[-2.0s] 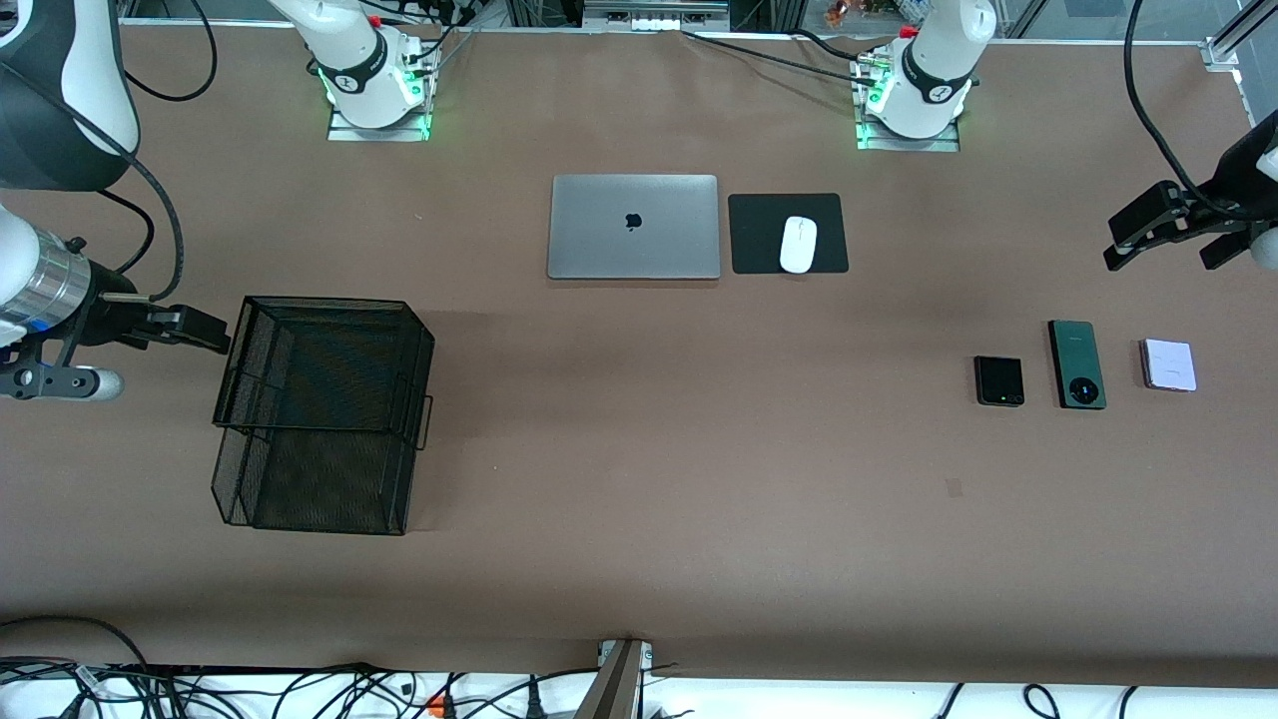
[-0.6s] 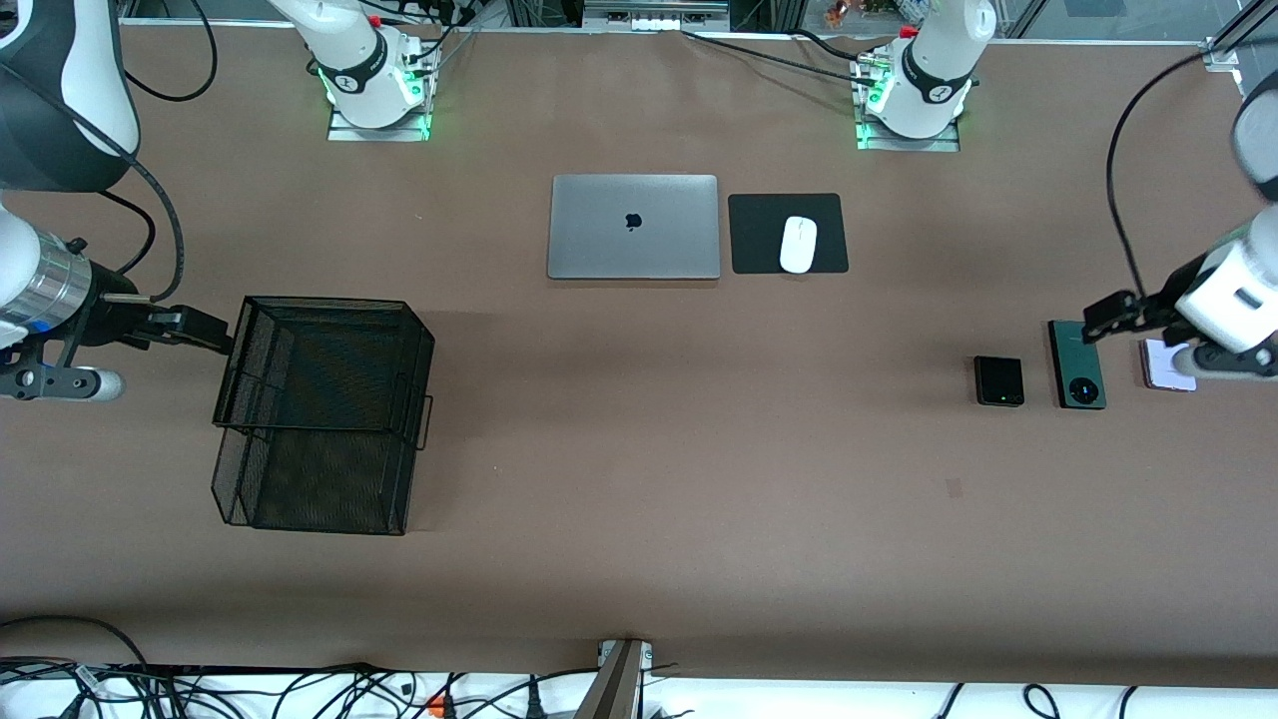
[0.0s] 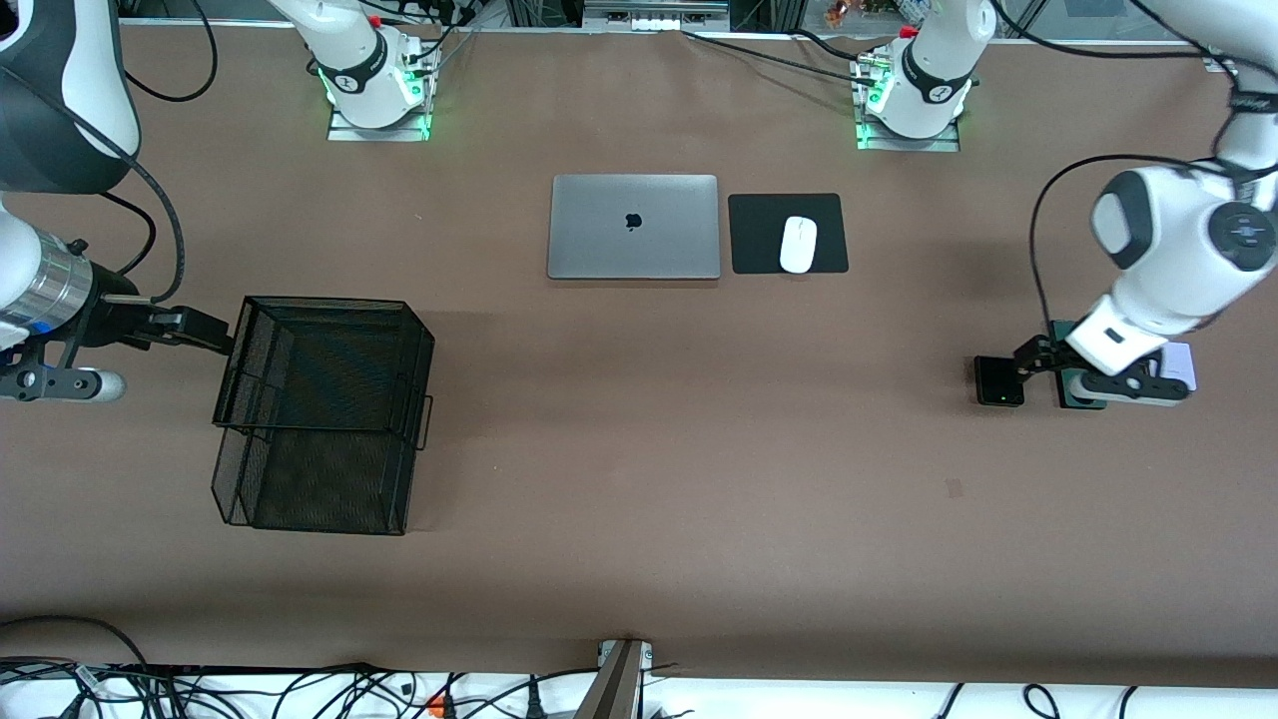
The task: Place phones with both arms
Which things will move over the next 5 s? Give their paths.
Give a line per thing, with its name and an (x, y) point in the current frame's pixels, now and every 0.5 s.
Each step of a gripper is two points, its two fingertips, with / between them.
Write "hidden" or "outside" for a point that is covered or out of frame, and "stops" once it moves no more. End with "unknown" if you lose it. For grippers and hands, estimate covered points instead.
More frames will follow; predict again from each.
small black folding phone: (998, 379) (998, 379) (998, 379) (998, 379) (1000, 381) (1000, 398) (913, 417) hidden hidden hidden hidden
robot's left gripper: (1022, 377)/(1082, 383) (987, 378)/(1042, 383) (978, 380)/(1030, 384) (971, 382)/(1022, 386) (977, 384)/(1020, 387) (983, 401)/(1027, 404) (856, 416)/(901, 414) (677, 377)/(721, 373) (601, 381)/(645, 378) (585, 380)/(629, 377) (606, 398)/(660, 392)

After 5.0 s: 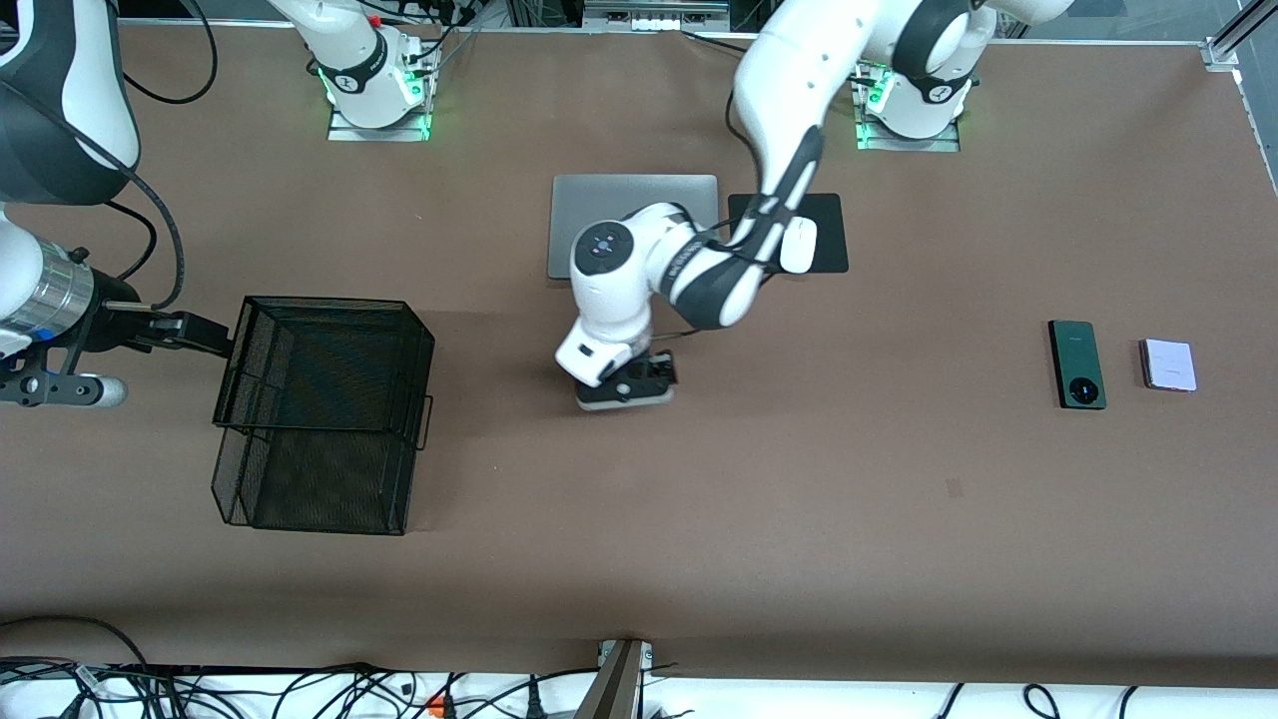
small black folding phone: hidden (607, 377) (607, 377) (607, 377) (607, 377) (607, 377) (607, 377) (607, 377) hidden hidden (259, 372)
robot's left gripper: (598, 396)/(652, 391) (744, 407)/(804, 401) (923, 401)/(988, 403) (1063, 385)/(1128, 393) (1090, 371)/(1151, 378) (1089, 363)/(1146, 369) (1058, 365)/(1112, 372) (1054, 366)/(1104, 371) (1050, 369)/(1099, 370) (1056, 372)/(1096, 372) (1048, 375)/(1088, 376)
robot's right gripper: (155, 346)/(226, 351) (269, 348)/(336, 351) (514, 364)/(576, 364) (559, 381)/(613, 377) (582, 386)/(635, 378) (587, 383)/(637, 375) (585, 384)/(634, 375) (587, 385)/(629, 378) (499, 420)/(549, 420) (312, 402)/(370, 406) (243, 374)/(296, 376)

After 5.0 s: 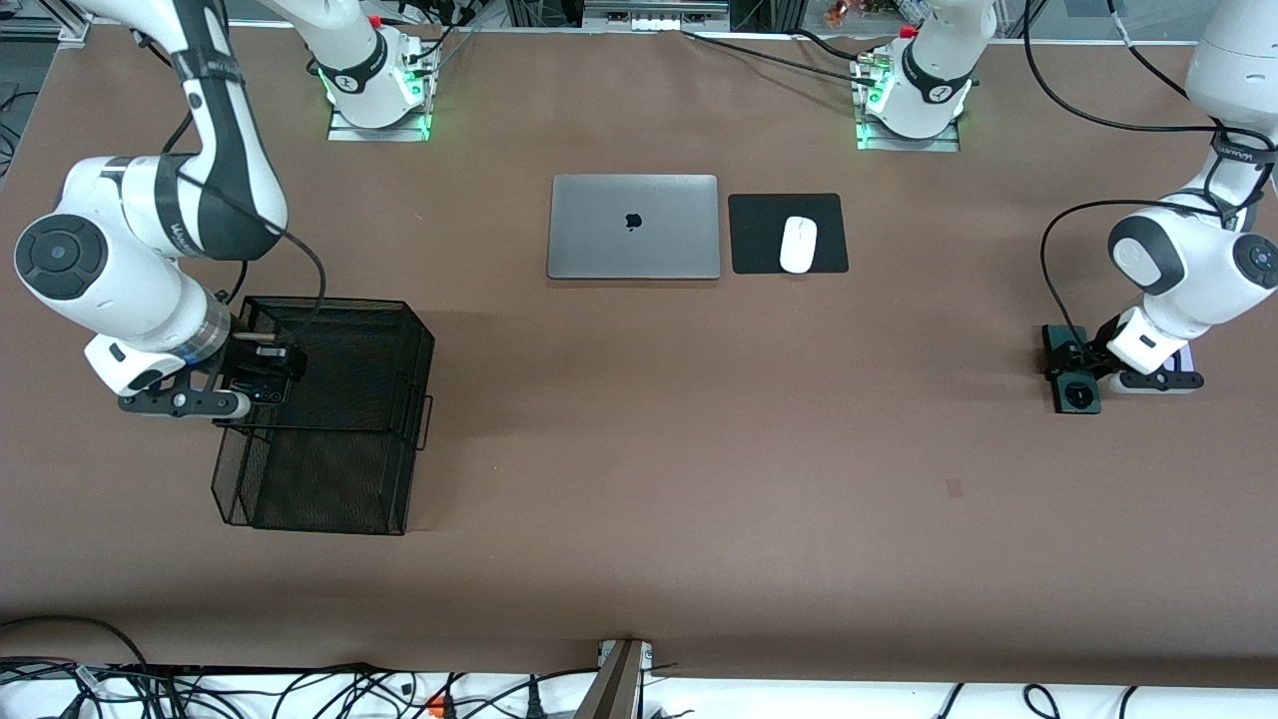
small black folding phone: (258, 372) (270, 372) (282, 373) stops
dark green smartphone: (1070, 369) (990, 396) (908, 420) (776, 393) (681, 377) (640, 375) (599, 373) stops
robot's left gripper: (1050, 375)/(1090, 375) (1033, 404)/(1074, 404) (886, 428)/(928, 426) (739, 402)/(782, 393) (636, 380)/(679, 373) (583, 375)/(626, 373) (576, 378)/(619, 376) (598, 402)/(653, 396) (724, 411)/(785, 406) (867, 387)/(931, 390) (1018, 386)/(1083, 396)
robot's right gripper: (242, 374)/(296, 377) (259, 368)/(307, 372) (257, 371)/(308, 376) (235, 384)/(295, 389) (204, 359)/(270, 364) (191, 338)/(261, 342) (193, 336)/(263, 341) (197, 336)/(266, 340) (335, 334)/(402, 338) (507, 358)/(567, 361) (568, 369)/(621, 366)

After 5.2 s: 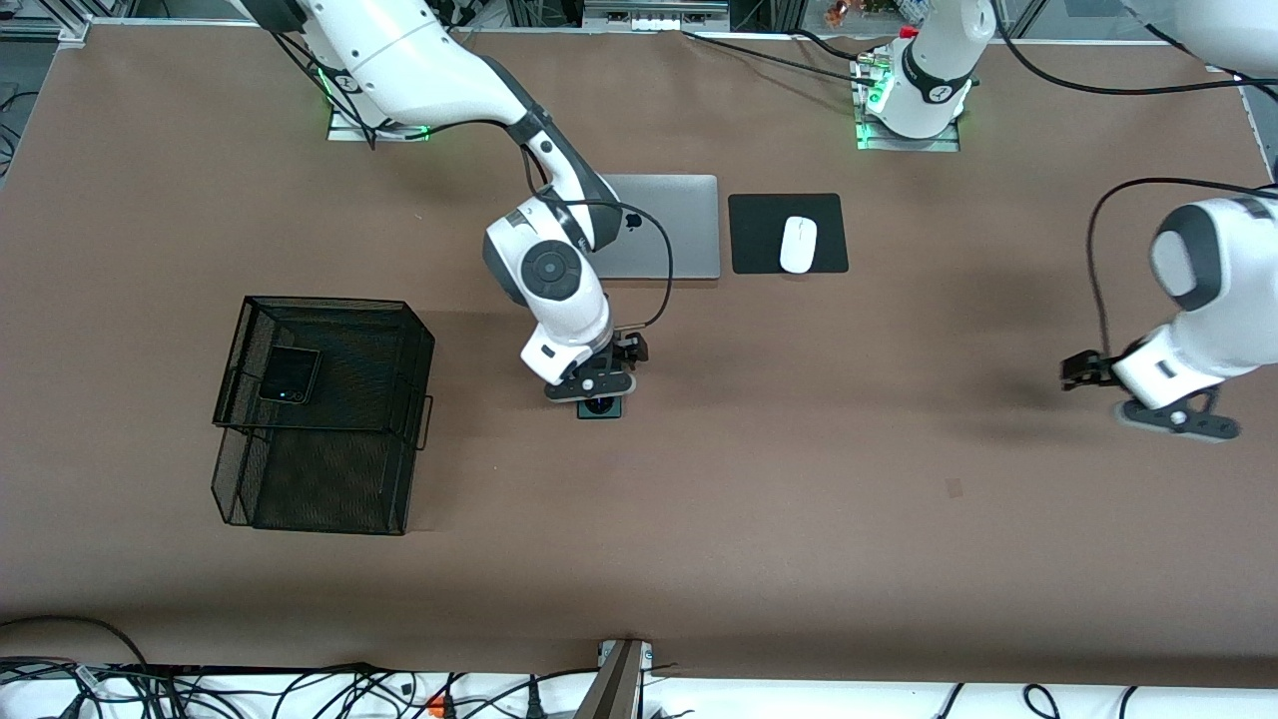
dark green smartphone: (599, 373) (599, 373) (599, 373) (599, 374) (601, 379) (541, 415) (361, 404) (327, 374) (332, 367) (340, 366) (348, 366)
lavender folding phone: hidden hidden (1168, 364) (1168, 364) (1168, 364) (1168, 364) (1168, 365) (1165, 385) (1050, 395) (905, 403) (761, 410)
robot's left gripper: (1064, 385)/(1127, 397) (1148, 364)/(1213, 374) (1149, 356)/(1207, 366) (1149, 357)/(1204, 365) (1149, 356)/(1202, 361) (1142, 357)/(1194, 361) (1143, 363)/(1188, 365) (1142, 377)/(1186, 381) (1084, 428)/(1126, 429) (919, 457)/(958, 448) (739, 418)/(781, 405)
robot's right gripper: (578, 371)/(630, 365) (572, 377)/(622, 368) (571, 377)/(621, 367) (573, 380)/(623, 370) (579, 382)/(620, 374) (526, 417)/(574, 412) (325, 401)/(384, 402) (299, 369)/(352, 374) (310, 350)/(359, 354) (321, 359)/(369, 362) (326, 363)/(374, 366)

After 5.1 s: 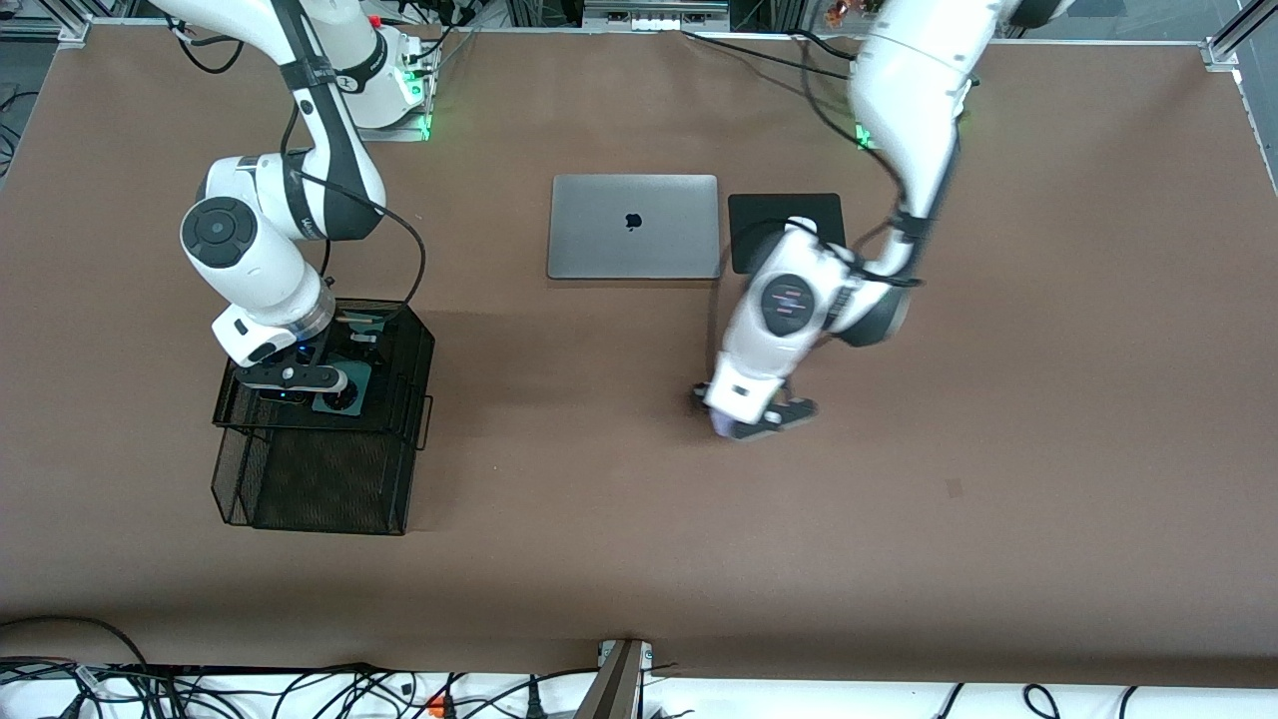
lavender folding phone: (731, 411) (658, 392) (608, 379) (603, 377) (603, 377) (603, 377) (603, 377) hidden hidden hidden hidden
robot's left gripper: (707, 407)/(749, 394) (630, 380)/(672, 369) (579, 371)/(623, 368) (580, 377)/(625, 375) (631, 412)/(687, 405) (802, 421)/(869, 417) (969, 375)/(1048, 379) (1095, 331)/(1183, 338) (1102, 308)/(1187, 317) (1042, 297)/(1122, 305) (1030, 274)/(1109, 282)
robot's right gripper: (329, 364)/(376, 367) (324, 367)/(382, 370) (318, 372)/(378, 375) (303, 360)/(366, 364) (299, 356)/(364, 359) (425, 360)/(487, 361) (568, 379)/(623, 376) (576, 379)/(629, 370) stops

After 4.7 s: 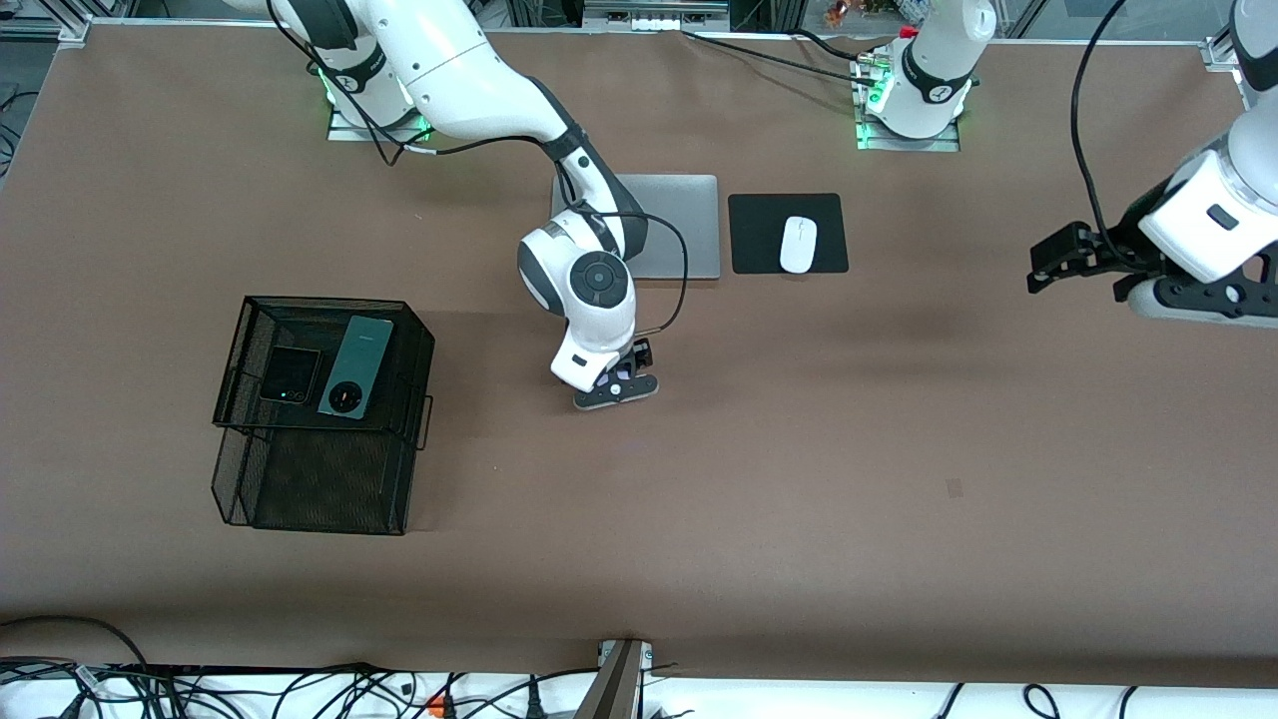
lavender folding phone: hidden (609, 383) (507, 421) (362, 458) (293, 496) (308, 487) (312, 487) stops
robot's right gripper: (583, 382)/(631, 371) (587, 385)/(631, 375) (495, 419)/(551, 415) (317, 467)/(377, 463) (273, 496)/(328, 491) (288, 485)/(338, 481) (284, 486)/(340, 484) (217, 417)/(277, 418) (195, 373)/(261, 375) (161, 376)/(235, 379) (149, 365)/(222, 369)

